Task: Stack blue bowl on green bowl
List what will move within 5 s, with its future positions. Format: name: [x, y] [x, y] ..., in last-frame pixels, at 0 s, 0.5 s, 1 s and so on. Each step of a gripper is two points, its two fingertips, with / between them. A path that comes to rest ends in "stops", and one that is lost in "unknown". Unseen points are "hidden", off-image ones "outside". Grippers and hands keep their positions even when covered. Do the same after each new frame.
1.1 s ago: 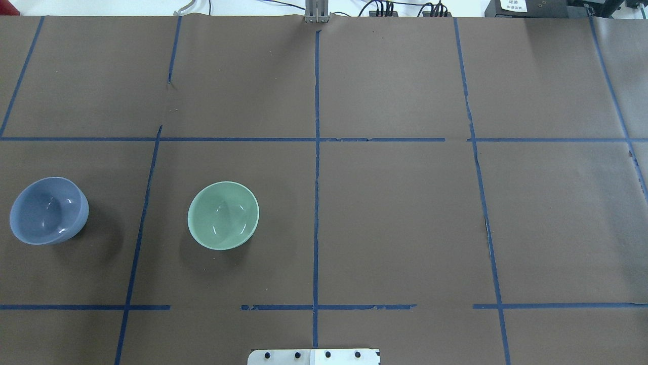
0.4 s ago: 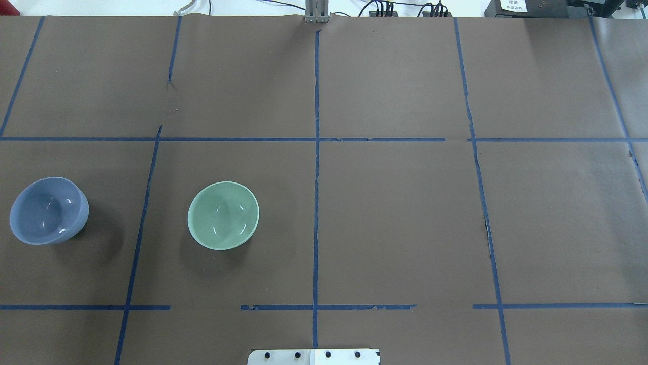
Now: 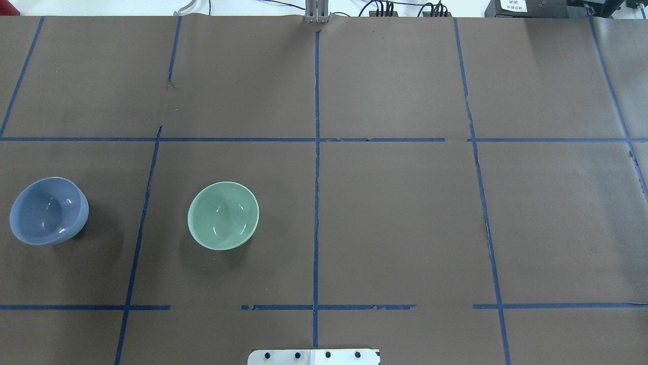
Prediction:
blue bowl: [49, 211] [49, 211] [49, 211] [53, 208] [62, 200] [72, 193] [118, 182] [190, 191] [222, 200] [221, 206] [220, 210]
black robot gripper: outside outside [29, 197]/[13, 200] [30, 203]/[14, 205] [35, 199]/[22, 200] [40, 194]/[30, 196] [85, 187]/[76, 189] [159, 197]/[151, 199] [194, 207]/[187, 209] [194, 212]/[187, 214] [195, 212]/[185, 214]

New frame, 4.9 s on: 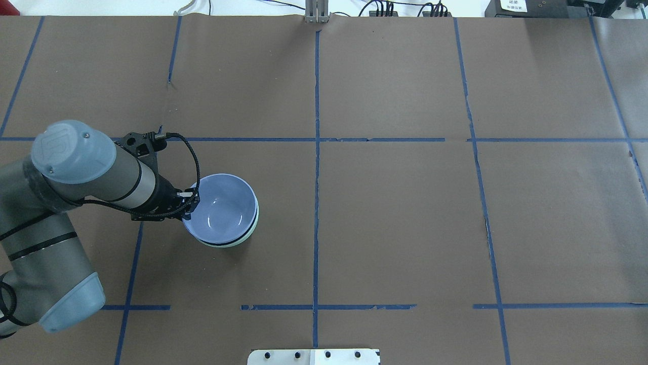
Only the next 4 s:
black robot gripper: [191, 214]/[184, 216] [203, 209]/[188, 211] [134, 184]/[118, 181] [5, 166]/[0, 166] outside outside outside outside outside

